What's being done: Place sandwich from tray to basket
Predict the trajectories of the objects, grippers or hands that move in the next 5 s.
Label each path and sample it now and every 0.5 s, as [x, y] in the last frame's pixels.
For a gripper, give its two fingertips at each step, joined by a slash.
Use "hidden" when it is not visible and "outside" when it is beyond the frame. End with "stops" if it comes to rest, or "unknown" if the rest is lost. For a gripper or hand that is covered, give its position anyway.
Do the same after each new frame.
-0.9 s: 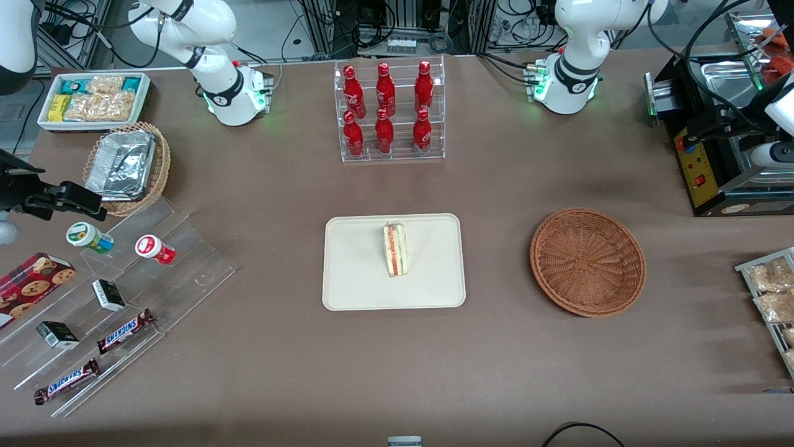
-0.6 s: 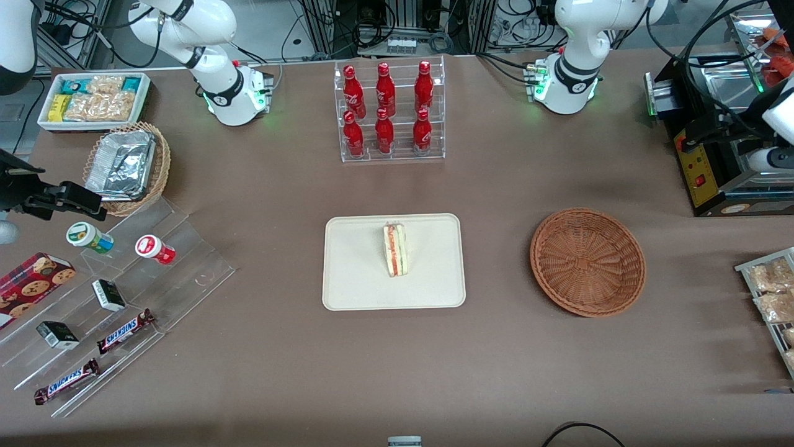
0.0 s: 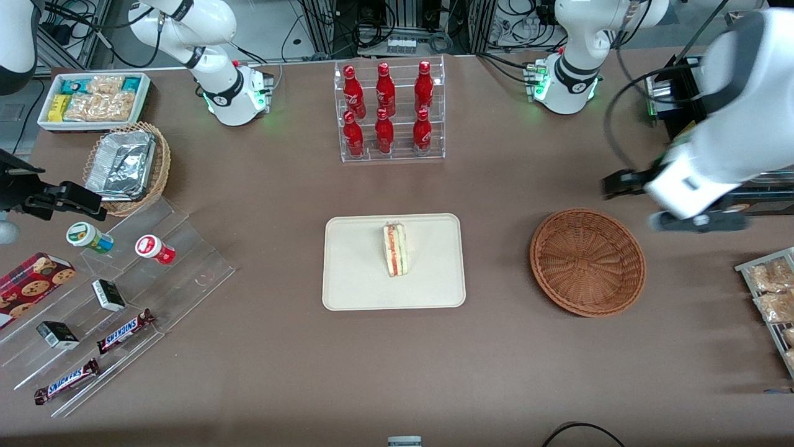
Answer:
triangular sandwich: [395, 250] [395, 250] [395, 250] [395, 250] [395, 250] [405, 253] [461, 259] [546, 261] [593, 265] [597, 260] [590, 251]
gripper: [609, 194]/[657, 194] [496, 218]/[538, 210] [407, 232]/[443, 222] [381, 232]/[413, 223] [381, 238]/[411, 230] [386, 240]/[398, 237] [435, 241]/[441, 237] [545, 239]/[549, 234] [593, 255]/[596, 250] [594, 252]/[597, 248] [585, 246]/[588, 241]

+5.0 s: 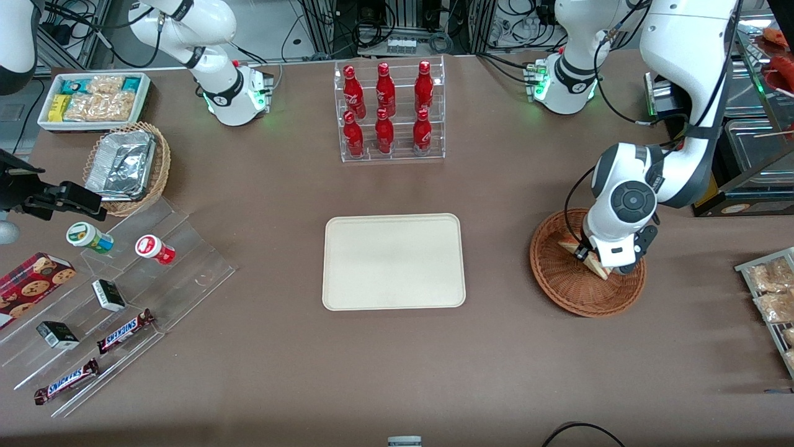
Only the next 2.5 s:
gripper: [584, 246]/[587, 242] [580, 257]/[593, 239] [595, 242]/[624, 212] [651, 199]/[697, 175] [677, 166]/[732, 159] [707, 137]/[763, 136]

